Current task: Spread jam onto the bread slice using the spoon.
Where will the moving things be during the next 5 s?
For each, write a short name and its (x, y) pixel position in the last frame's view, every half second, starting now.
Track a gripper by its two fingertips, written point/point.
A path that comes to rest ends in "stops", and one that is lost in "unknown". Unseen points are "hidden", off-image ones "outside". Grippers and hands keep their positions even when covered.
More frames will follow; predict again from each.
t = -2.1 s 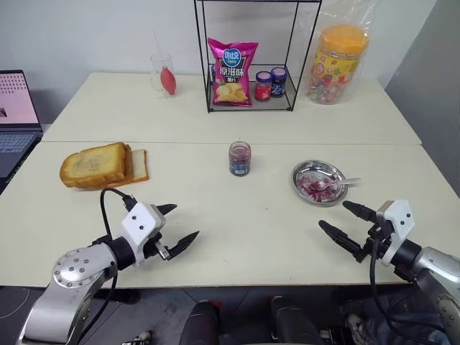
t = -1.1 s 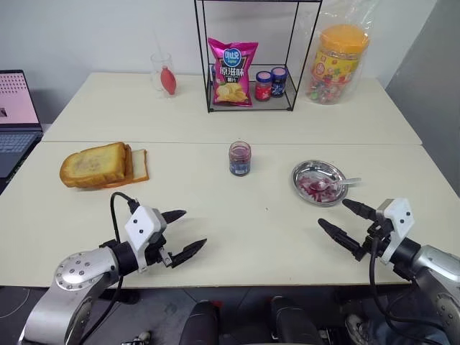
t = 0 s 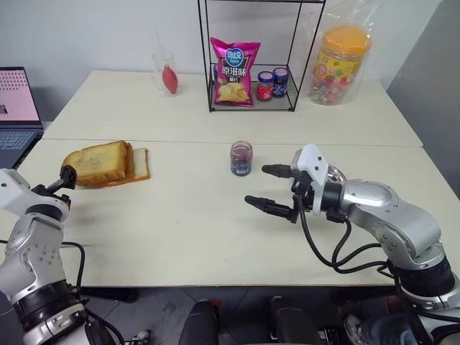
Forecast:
toasted bread slice: (94, 164) (99, 161) (101, 158) (125, 161) (192, 199) (232, 227) (235, 215) stops
left gripper: (68, 167)/(72, 181) (85, 157)/(88, 171) (70, 157)/(73, 161) (92, 153)/(93, 156) (168, 174)/(168, 177) (225, 195)/(225, 198) (229, 185)/(230, 188) (218, 175)/(224, 187) (219, 168)/(223, 193) (256, 185)/(256, 216) (257, 184)/(257, 216)
right gripper: (262, 169)/(244, 198) (267, 166)/(249, 195) (270, 167)/(252, 195) (280, 170)/(263, 199) (300, 187)/(286, 220) (305, 204)/(291, 238) (312, 205)/(295, 238) (325, 197)/(305, 225) (375, 177)/(344, 184) (369, 181)/(352, 169) (344, 170)/(343, 165)

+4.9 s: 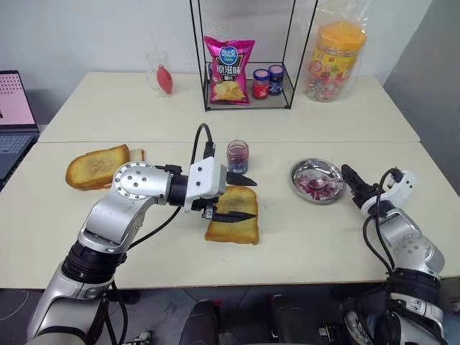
small metal spoon: (332, 182) (332, 178) (333, 174) (272, 114) (245, 130) (239, 146) (237, 151) (239, 146) (241, 137) (244, 135) (246, 134)
left gripper: (257, 184)/(257, 216) (251, 180)/(253, 211) (244, 175)/(247, 205) (178, 155)/(196, 173) (175, 161)/(193, 178) (182, 164)/(199, 180) (186, 165)/(203, 182) (187, 162)/(205, 179) (185, 158)/(203, 174) (184, 155)/(202, 171) (185, 151)/(204, 167)
right gripper: (345, 171)/(344, 166) (347, 167)/(346, 161) (351, 162)/(351, 156) (280, 80)/(280, 75) (240, 108)/(239, 105) (231, 127)/(229, 124) (233, 132)/(232, 130) (239, 130)/(238, 126) (244, 119)/(242, 115) (249, 118)/(247, 114) (254, 117)/(252, 112)

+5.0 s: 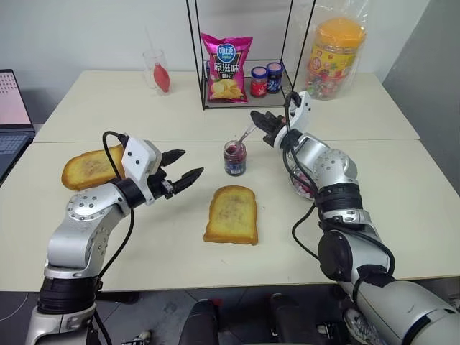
small metal spoon: (246, 134) (247, 134) (249, 133) (252, 120) (231, 173) (229, 196) (244, 180) (239, 184) (234, 190) (231, 193) (237, 187)
left gripper: (185, 151)/(204, 167) (188, 149)/(206, 166) (189, 148)/(207, 165) (188, 155)/(206, 173) (182, 206)/(194, 229) (190, 213)/(201, 238) (193, 213)/(203, 239) (194, 212)/(204, 237) (196, 211)/(205, 236) (197, 211)/(206, 235) (195, 208)/(205, 232)
right gripper: (254, 117)/(252, 112) (257, 116)/(256, 111) (263, 115)/(262, 110) (267, 101)/(266, 96) (234, 147)/(232, 143) (223, 174)/(221, 171) (236, 164)/(236, 161) (230, 168)/(228, 168) (224, 175)/(222, 177) (220, 180)/(216, 185) (234, 171)/(231, 173)

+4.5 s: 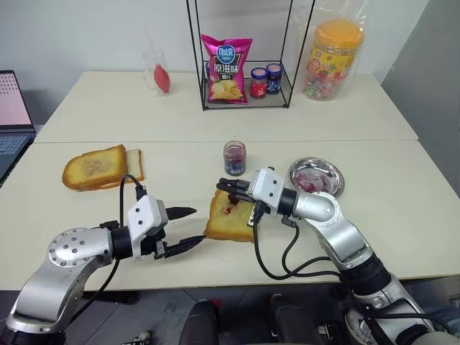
small metal spoon: (231, 193) (237, 187) (244, 181) (248, 182) (247, 194) (246, 192) (248, 190) (243, 199) (241, 198) (254, 182) (293, 169)
left gripper: (197, 211)/(206, 235) (195, 208)/(205, 232) (193, 205)/(204, 228) (191, 205)/(202, 229) (191, 209)/(202, 232) (190, 212)/(201, 235) (190, 213)/(201, 236) (190, 214)/(201, 237) (190, 215)/(201, 238) (198, 207)/(209, 232) (225, 191)/(235, 218)
right gripper: (220, 180)/(216, 185) (234, 171)/(231, 173) (248, 162)/(246, 160) (256, 163)/(255, 158) (255, 174)/(254, 169) (256, 172)/(255, 167) (259, 172)/(258, 167) (250, 179)/(249, 175) (248, 178)/(246, 174) (263, 160)/(262, 156) (306, 150)/(305, 145)

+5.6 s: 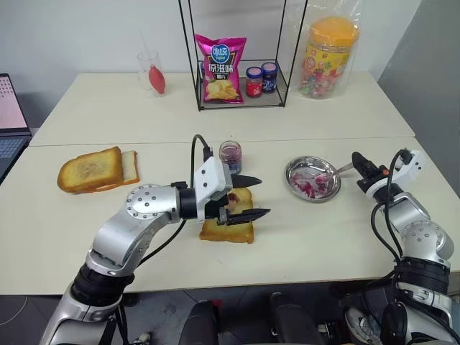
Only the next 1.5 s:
small metal spoon: (337, 172) (336, 178) (338, 177) (330, 178)
left gripper: (262, 181)/(270, 210) (266, 181)/(275, 209) (264, 178)/(273, 207) (252, 174)/(262, 202)
right gripper: (355, 159)/(354, 153) (347, 164)/(346, 157) (371, 164)/(353, 155) (369, 153)/(349, 148)

